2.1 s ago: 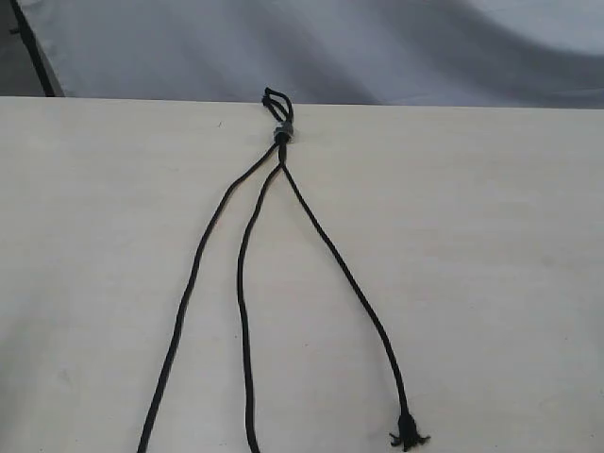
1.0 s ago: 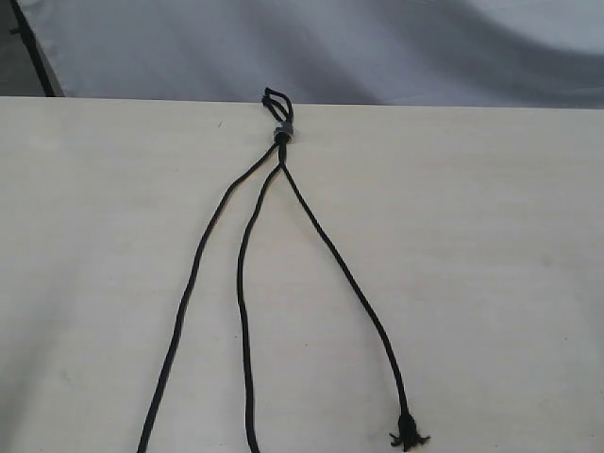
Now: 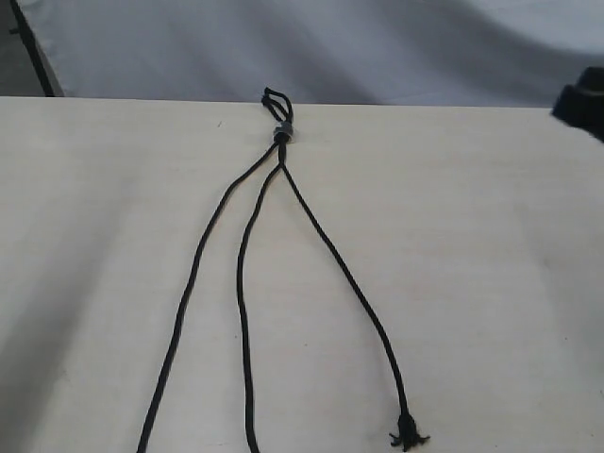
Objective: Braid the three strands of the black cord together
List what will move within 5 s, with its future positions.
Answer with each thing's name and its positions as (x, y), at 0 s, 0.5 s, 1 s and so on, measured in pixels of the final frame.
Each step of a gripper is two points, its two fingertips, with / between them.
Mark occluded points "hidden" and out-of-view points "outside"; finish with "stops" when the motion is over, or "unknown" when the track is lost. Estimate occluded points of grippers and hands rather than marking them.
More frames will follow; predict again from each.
black three-strand cord: (268, 277) (268, 277) (268, 277) (268, 277) (268, 277) (266, 277) (271, 277) (283, 277) (303, 281) stops
robot's left gripper: outside (86, 179)/(87, 179) (205, 257)/(205, 257) (191, 238)/(223, 250) (177, 251)/(208, 262) (182, 258)/(208, 267) (204, 257)/(206, 258) (296, 187)/(298, 187) (334, 238)/(335, 238) (287, 219)/(319, 228) (213, 258)/(216, 258)
robot's right gripper: (586, 82)/(587, 82) (411, 182)/(411, 182) (384, 217)/(384, 216) (381, 217)/(381, 217) (381, 225)/(381, 225) (381, 224)/(381, 224) (381, 223)/(381, 223) (381, 221)/(381, 221) (381, 221)/(381, 221) (381, 221)/(381, 221) (326, 255)/(327, 255)

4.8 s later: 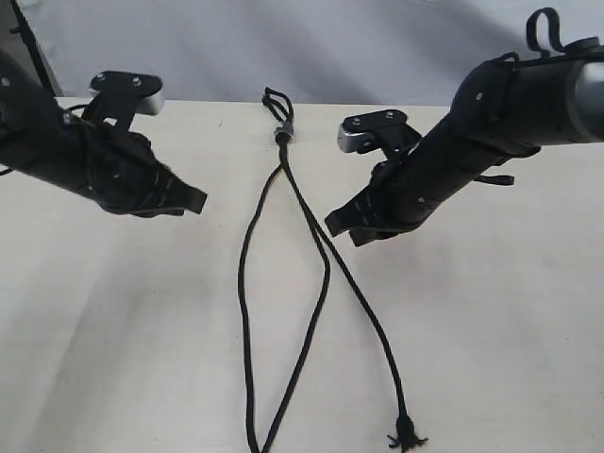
black three-strand cord: (305, 281) (305, 281) (281, 279) (250, 279) (251, 279) (256, 277) (265, 273) (250, 274) (231, 276) (216, 277) (207, 279)
robot's left gripper: (189, 205)/(189, 205) (238, 278)/(270, 292) (218, 287)/(219, 288) (164, 261)/(189, 275) (143, 219)/(194, 251) (36, 165)/(103, 178) (38, 165)/(105, 176) stops
robot's right gripper: (358, 238)/(358, 238) (347, 249)/(347, 249) (348, 246)/(348, 246) (347, 244)/(347, 244) (337, 266)/(346, 261) (284, 341)/(320, 320) (384, 300)/(386, 298) (385, 242)/(387, 242) (267, 273)/(269, 272) (213, 290)/(216, 290) (159, 331)/(212, 320)

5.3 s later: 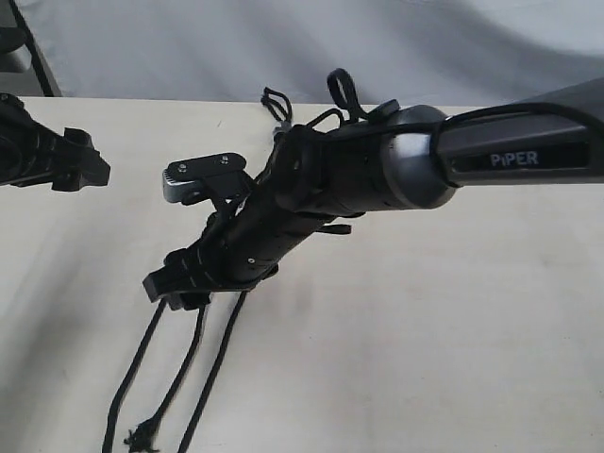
black three-strand cord: (202, 279) (202, 279) (229, 279) (295, 275) (316, 274) (317, 274) (317, 274) (317, 274) (325, 272) (342, 260) (374, 260)
robot's left gripper: (40, 166)/(107, 175) (42, 166)/(108, 175) (42, 166)/(109, 175) (43, 167)/(109, 175) (47, 166)/(112, 173) (47, 165)/(113, 174) (47, 164)/(113, 173) outside/(32, 167) outside/(31, 174) stops
robot's right gripper: (168, 302)/(220, 282) (212, 302)/(257, 273) (280, 296)/(288, 289) (388, 274)/(389, 273) (393, 273)/(400, 267) (384, 251)/(413, 227) (243, 270)/(278, 250) (134, 354)/(173, 327) (155, 361)/(174, 348) (214, 239)/(216, 237) (454, 214)/(456, 212)

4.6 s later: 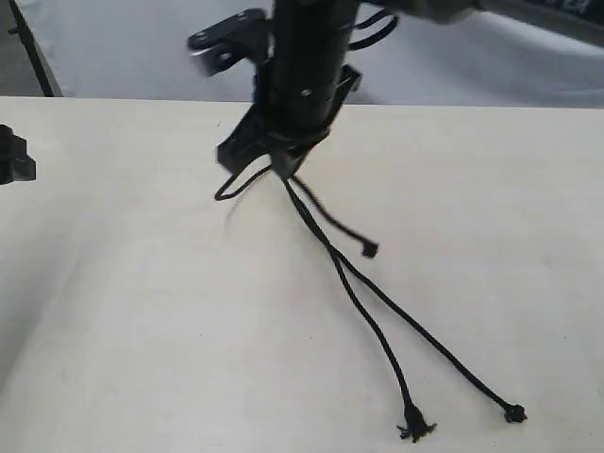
black three-strand cord: (347, 255) (381, 261) (382, 262) (382, 262) (381, 262) (383, 262) (370, 264) (358, 270) (343, 274) stops
robot's right gripper: (270, 178)/(272, 176) (462, 227)/(464, 226) (436, 244)/(478, 209) (436, 266)/(458, 254) (428, 346)/(450, 330) (434, 347)/(443, 339) (381, 296)/(384, 295) (321, 329)/(323, 328) (301, 361)/(317, 358) (231, 327)/(283, 315) (306, 369)/(356, 344)

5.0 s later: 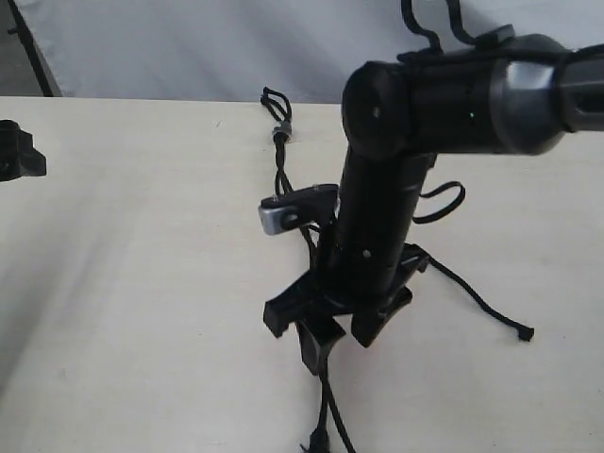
black three-strand cord: (343, 274) (343, 274) (346, 274) (355, 274) (355, 274) (347, 263) (333, 264) (329, 268) (327, 271) (347, 260) (375, 244)
robot's right gripper: (306, 369)/(356, 344) (329, 431)/(374, 392) (345, 422)/(388, 383) (367, 339)/(412, 303) (373, 418)/(417, 383) (368, 346)/(371, 344) (258, 331)/(261, 330) (231, 359)/(272, 354) (278, 317)/(329, 278) (344, 348)/(349, 342) (393, 195)/(394, 192)

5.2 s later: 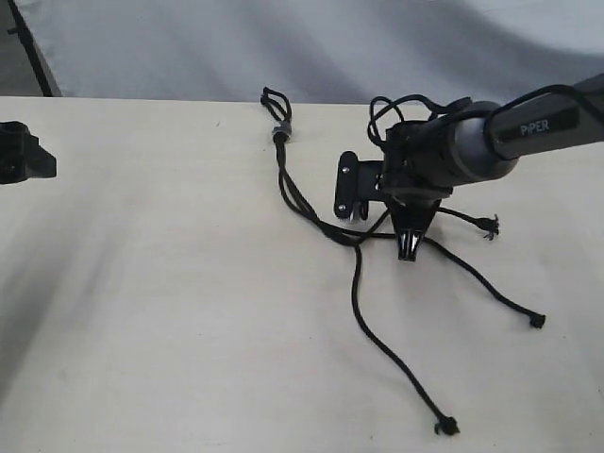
black three-strand cord: (377, 242) (376, 243) (339, 264) (317, 271) (317, 271) (318, 270) (311, 270) (299, 273) (299, 269) (285, 260) (273, 260)
robot's right gripper: (413, 205)/(413, 203) (402, 225)/(403, 224) (372, 273)/(373, 267) (344, 280)/(355, 226) (320, 323)/(350, 270) (328, 359)/(358, 324) (316, 306)/(325, 298) (313, 351)/(349, 315) (338, 374)/(340, 371) (345, 259)/(345, 256) (340, 304)/(340, 302)

